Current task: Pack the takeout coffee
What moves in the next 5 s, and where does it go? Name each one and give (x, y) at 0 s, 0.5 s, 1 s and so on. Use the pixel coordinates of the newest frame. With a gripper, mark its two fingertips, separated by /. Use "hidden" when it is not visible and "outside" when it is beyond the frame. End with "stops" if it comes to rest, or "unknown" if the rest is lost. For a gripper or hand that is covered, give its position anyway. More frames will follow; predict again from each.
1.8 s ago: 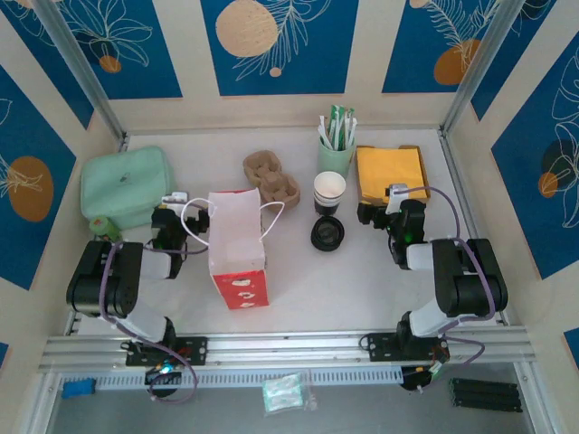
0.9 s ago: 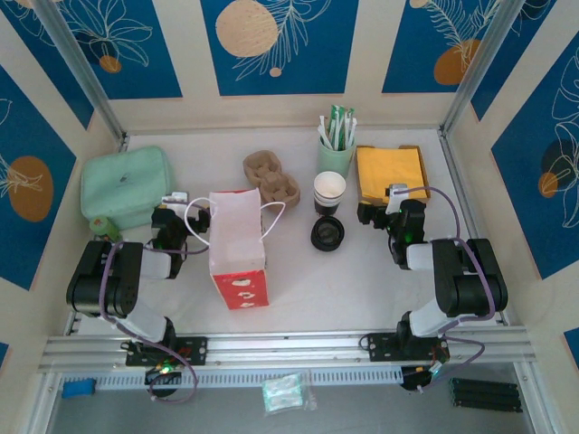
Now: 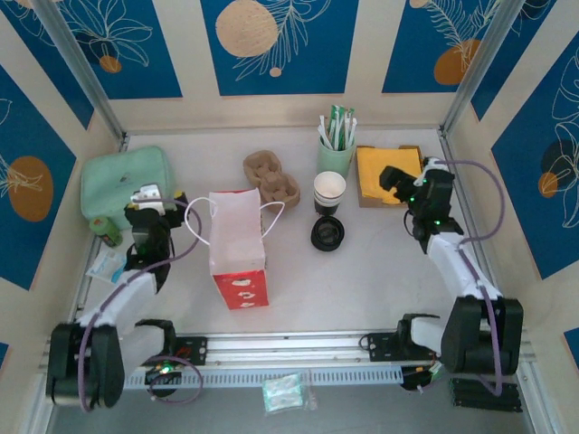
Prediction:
red and white paper bag: (238, 247) (238, 247) (238, 247) (238, 247) (226, 224) (220, 208) stops
robot's left gripper: (140, 201)/(174, 193) (107, 205)/(143, 187) (128, 188)/(162, 175) (133, 189)/(166, 176) (127, 190)/(161, 177) (132, 193)/(164, 180) (140, 185)/(170, 174) (174, 161)/(200, 154) (264, 172)/(298, 181) (279, 188)/(314, 203) (281, 193)/(315, 208)
robot's right gripper: (390, 172)/(418, 184) (347, 214)/(371, 219) (308, 317)/(334, 303) (271, 317)/(297, 298) (256, 273)/(283, 259) (243, 254)/(269, 240) (301, 218)/(330, 215) (336, 180)/(361, 185) (337, 183)/(351, 185) (342, 182)/(352, 183) (342, 181)/(350, 182)

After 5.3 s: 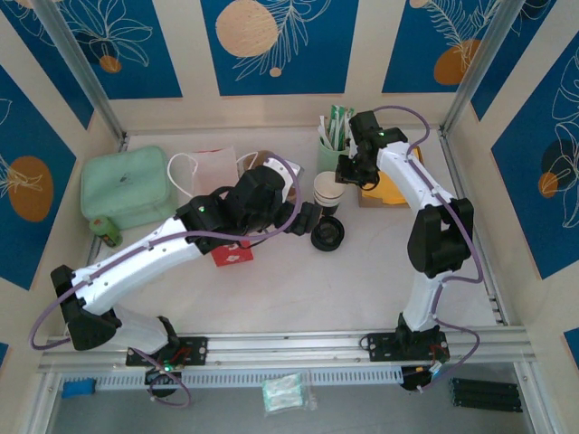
brown paper cup: (328, 190) (329, 187) (339, 176) (330, 195) (314, 222) (301, 245) (289, 262) stops
stack of black paper cups: (328, 196) (328, 193) (335, 190) stops
robot's left gripper: (280, 193)/(315, 209) (281, 193)/(315, 209) (280, 198)/(313, 214) (279, 199)/(313, 214) (263, 209)/(297, 223) (244, 224)/(278, 234) (246, 226)/(280, 237) (248, 225)/(282, 236) (253, 221)/(287, 231) (267, 224)/(301, 236) (272, 224)/(306, 238)
robot's right gripper: (342, 181)/(350, 182) (346, 183)/(346, 183) (361, 174)/(361, 174) (363, 162)/(363, 162) (342, 182)/(343, 182) (314, 247)/(314, 246) (306, 253)/(306, 253) (301, 255)/(308, 253) (317, 231)/(333, 229) (317, 227)/(332, 226) (314, 229)/(329, 227)

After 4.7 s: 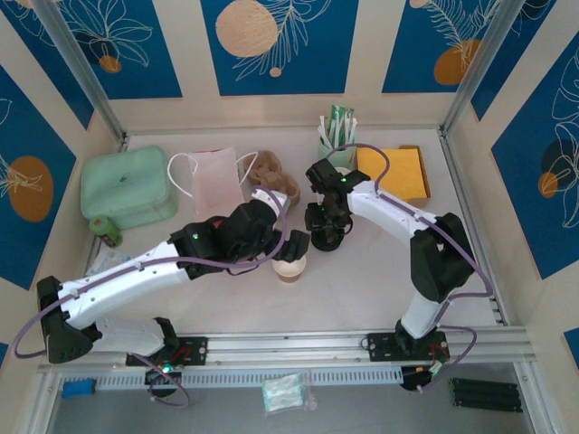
black cup lid: (327, 232) (335, 232) (344, 232) (350, 232) (351, 231) (351, 231) (351, 231) (352, 228) (351, 225) (349, 210) (334, 182)
stack of black lids: (327, 235) (334, 235) (344, 235) (350, 234) stops
robot's left gripper: (271, 224)/(304, 237) (273, 225)/(306, 238) (275, 224)/(308, 237) (277, 225)/(310, 239) (277, 225)/(310, 239) (277, 225)/(310, 239) (277, 225)/(310, 239) (277, 225)/(310, 239) (277, 225)/(310, 239) (280, 221)/(312, 234) (280, 186)/(307, 189)
robot's right gripper: (314, 226)/(329, 225) (316, 228)/(329, 227) (336, 231)/(349, 231) (341, 227)/(355, 227) (337, 228)/(347, 228) (338, 227)/(345, 226) (338, 227)/(344, 226) (340, 227)/(341, 227) (342, 222)/(342, 222) (342, 210)/(342, 210) (326, 179)/(326, 179)

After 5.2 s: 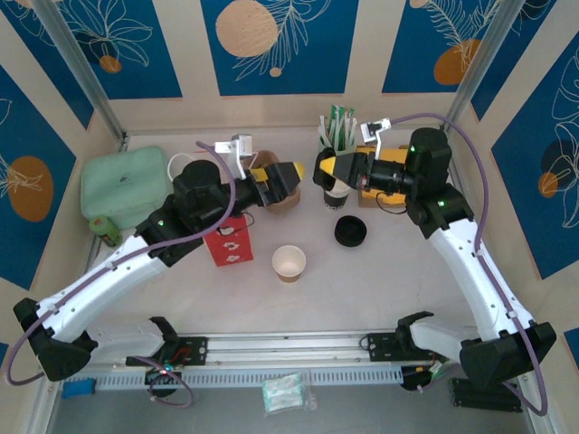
black cup lid: (325, 169) (308, 147) (301, 147) (299, 148) (299, 149) (299, 150) (299, 150) (299, 151) (299, 155) (290, 178) (290, 220)
robot's left gripper: (278, 171)/(300, 167) (281, 150)/(289, 138) (288, 147)/(292, 132) (297, 146)/(298, 129) (298, 144)/(296, 129) (299, 145)/(296, 130) (299, 146)/(296, 133) (300, 145)/(297, 134) (298, 150)/(299, 141) (281, 167)/(295, 167) (281, 207)/(302, 216)
robot's right gripper: (323, 164)/(323, 164) (313, 143)/(313, 143) (305, 145)/(305, 145) (304, 146)/(304, 146) (303, 147)/(303, 147) (302, 147)/(302, 147) (302, 147)/(302, 147) (303, 146)/(303, 146) (322, 148)/(320, 149) (327, 200)/(334, 204) (319, 241)/(330, 246)

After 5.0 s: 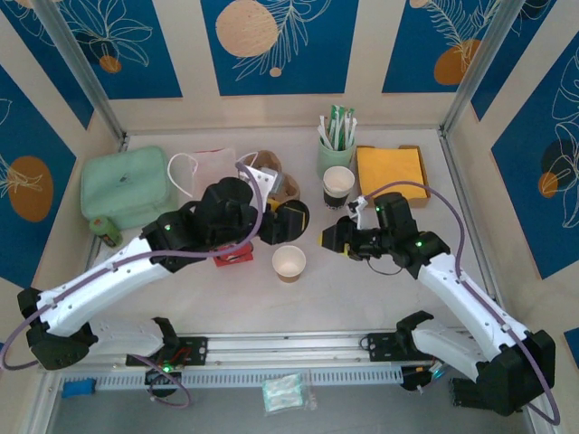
black cup lid: (290, 220) (291, 244) (293, 252) (293, 259) stops
robot's left gripper: (282, 206)/(302, 215) (283, 228)/(304, 241) (288, 239)/(308, 253) (285, 245)/(304, 261) (282, 246)/(302, 261) (282, 248)/(301, 263) (282, 247)/(305, 264) (278, 240)/(306, 260) (270, 231)/(301, 247) (257, 239)/(288, 254) (251, 244)/(282, 259)
robot's right gripper: (319, 241)/(330, 245) (315, 251)/(328, 254) (318, 253)/(331, 256) (321, 254)/(336, 257) (322, 254)/(337, 258) (322, 255)/(337, 258) (323, 254)/(338, 258) (321, 249)/(338, 253) (311, 258)/(327, 260) (304, 261)/(315, 261) (297, 259)/(306, 259)

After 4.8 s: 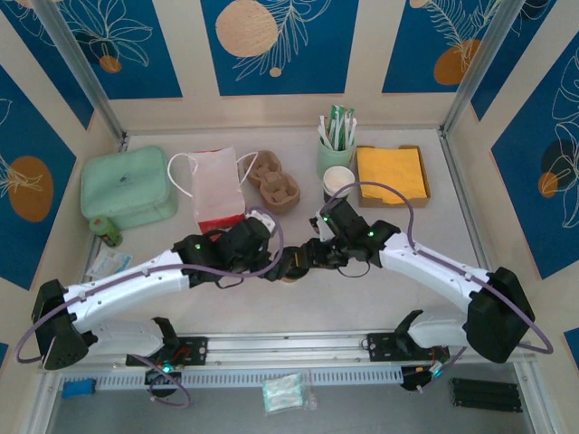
robot's right gripper: (300, 262)/(310, 262) (293, 256)/(303, 256) (298, 249)/(309, 250) (301, 250)/(311, 250) (298, 250)/(313, 250) (297, 251)/(312, 252) (301, 251)/(312, 251) (301, 249)/(314, 250) (304, 252)/(316, 252) (304, 251)/(317, 252) (300, 249)/(318, 251)

